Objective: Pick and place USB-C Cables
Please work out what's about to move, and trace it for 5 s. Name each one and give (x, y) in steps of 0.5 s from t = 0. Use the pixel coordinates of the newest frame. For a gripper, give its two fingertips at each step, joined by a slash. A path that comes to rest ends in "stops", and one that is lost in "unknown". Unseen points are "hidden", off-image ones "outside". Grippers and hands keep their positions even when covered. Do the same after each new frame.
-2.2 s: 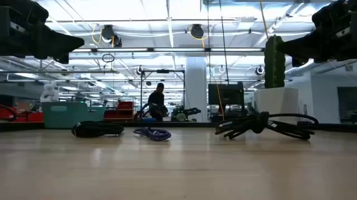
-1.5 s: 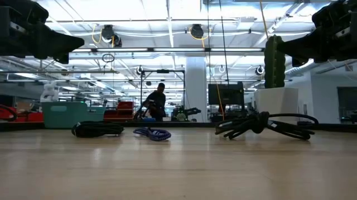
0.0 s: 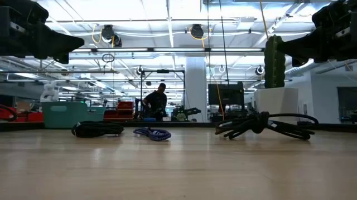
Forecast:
robot's left gripper: (82, 40)/(81, 40) (82, 40)/(81, 39) (81, 34)/(80, 33) (80, 5)/(79, 4) outside outside outside outside outside outside outside
robot's right gripper: (278, 50)/(278, 50) (278, 50)/(278, 50) (278, 50)/(278, 50) (278, 50)/(278, 50) (278, 46)/(278, 46) (278, 46)/(278, 46) (278, 43)/(278, 43) outside outside outside outside

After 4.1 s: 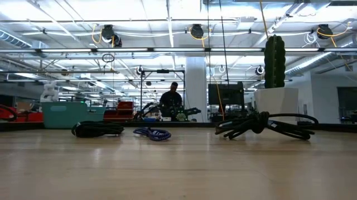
small black coiled cable: (98, 129) (98, 129) (98, 129) (98, 129) (98, 129) (98, 129) (98, 129) (95, 129) (93, 129) (91, 129) (92, 109)
robot's left gripper: outside outside outside (111, 5)/(111, 4) (102, 58)/(100, 57) (100, 96)/(89, 95) (96, 130)/(83, 134) (93, 141)/(79, 148) (88, 145)/(82, 147) (88, 145)/(85, 146) (89, 133)/(86, 133)
robot's right gripper: outside outside outside (235, 6)/(235, 6) (235, 21)/(235, 21) (236, 20)/(236, 20) stops

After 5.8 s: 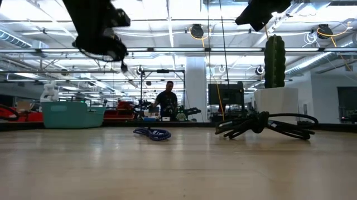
small black coiled cable: (101, 48) (101, 24) (116, 1) (121, 1) (121, 1) (114, 4) (109, 17) (99, 29) (85, 46) (82, 65) (82, 92)
robot's left gripper: (93, 49)/(89, 46) (89, 22)/(85, 19) outside outside outside outside (111, 18)/(111, 17) (101, 29)/(101, 28) (89, 47)/(89, 46) (87, 70)/(88, 69) (87, 95)/(88, 95)
robot's right gripper: (237, 22)/(237, 22) (231, 13)/(231, 13) (230, 10)/(230, 10) (230, 10)/(230, 10) (230, 10)/(230, 10) (231, 10)/(231, 10) (231, 10)/(231, 10) (235, 16)/(235, 16) (235, 14)/(235, 14) (231, 7)/(231, 7) (232, 8)/(232, 8)

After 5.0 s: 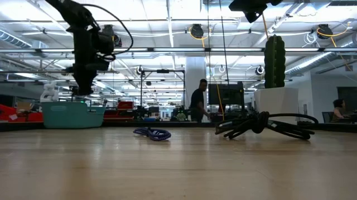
robot's left gripper: (87, 95)/(88, 95) (85, 112)/(86, 112) (82, 118)/(84, 119) (83, 117)/(85, 118) (83, 100)/(87, 100) (84, 53)/(85, 52) (87, 21)/(87, 21) (131, 7)/(131, 7) (136, 3)/(136, 2) outside outside
robot's right gripper: (232, 8)/(232, 8) (232, 8)/(232, 8) (232, 8)/(232, 8) (231, 8)/(231, 8) (230, 6)/(230, 6) (230, 6)/(230, 6) (229, 3)/(229, 3) (229, 5)/(229, 5) (236, 6)/(236, 6) outside outside

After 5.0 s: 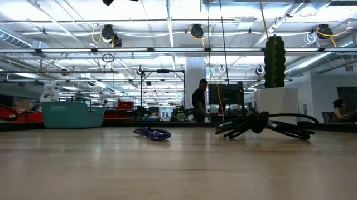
large black knotted cable: (266, 126) (266, 126) (266, 126) (266, 126) (266, 126) (266, 126) (265, 118) (262, 105) (257, 53) (257, 18) (242, 11)
robot's right gripper: outside (292, 25)/(292, 25) (302, 69)/(293, 72) (298, 107)/(286, 108) (294, 119)/(283, 119) (294, 128)/(285, 127) (289, 127)/(289, 127) (288, 108)/(287, 108) (283, 47)/(282, 48) (288, 13)/(286, 14) (274, 10)/(274, 11)

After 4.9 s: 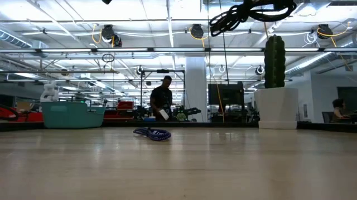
large black knotted cable: (251, 12) (206, 4) (197, 3) (196, 4) (196, 5) (196, 5) (195, 5) (189, 7) (179, 10) (163, 13) (158, 15)
robot's left gripper: outside outside outside outside outside (183, 3)/(183, 4) (183, 3)/(183, 4) outside (169, 9)/(168, 10) (151, 11)/(151, 12) (146, 14)/(146, 14)
robot's right gripper: (278, 11)/(277, 12) (228, 2)/(227, 3) (210, 25)/(210, 25) (214, 23)/(214, 24) (214, 10)/(214, 11) (213, 8)/(213, 9) outside/(213, 3) (219, 0)/(218, 10) outside outside/(234, 7) (253, 25)/(246, 29)

